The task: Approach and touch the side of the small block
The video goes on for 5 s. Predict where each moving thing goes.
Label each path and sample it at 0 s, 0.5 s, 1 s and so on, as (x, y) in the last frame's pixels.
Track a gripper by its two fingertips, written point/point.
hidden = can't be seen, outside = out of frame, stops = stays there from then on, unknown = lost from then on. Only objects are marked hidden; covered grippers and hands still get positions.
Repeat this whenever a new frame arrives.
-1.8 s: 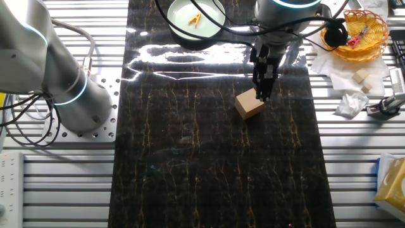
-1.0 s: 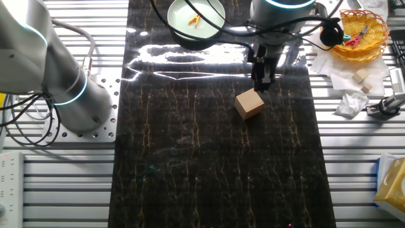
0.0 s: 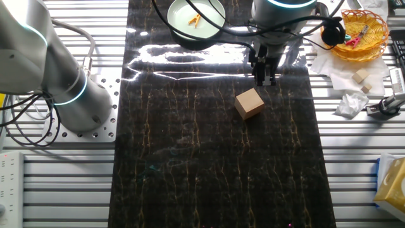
gripper: (257, 82)/(257, 82) (257, 80)/(257, 83) (256, 76)/(258, 87) (255, 70)/(260, 94) (256, 70)/(261, 96) (256, 74)/(261, 99) (253, 77)/(259, 102) (252, 81)/(258, 105) (252, 84)/(258, 109) stops

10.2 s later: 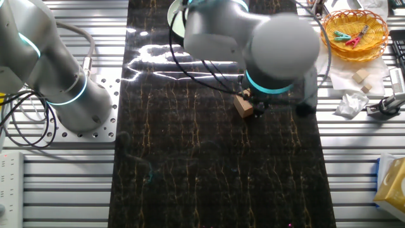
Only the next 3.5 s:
gripper: (255, 82)/(257, 108) (254, 82)/(259, 106) (254, 82)/(259, 106) (251, 79)/(256, 103) (246, 76)/(250, 100) (242, 72)/(246, 97) (240, 68)/(243, 92) (239, 66)/(243, 91)

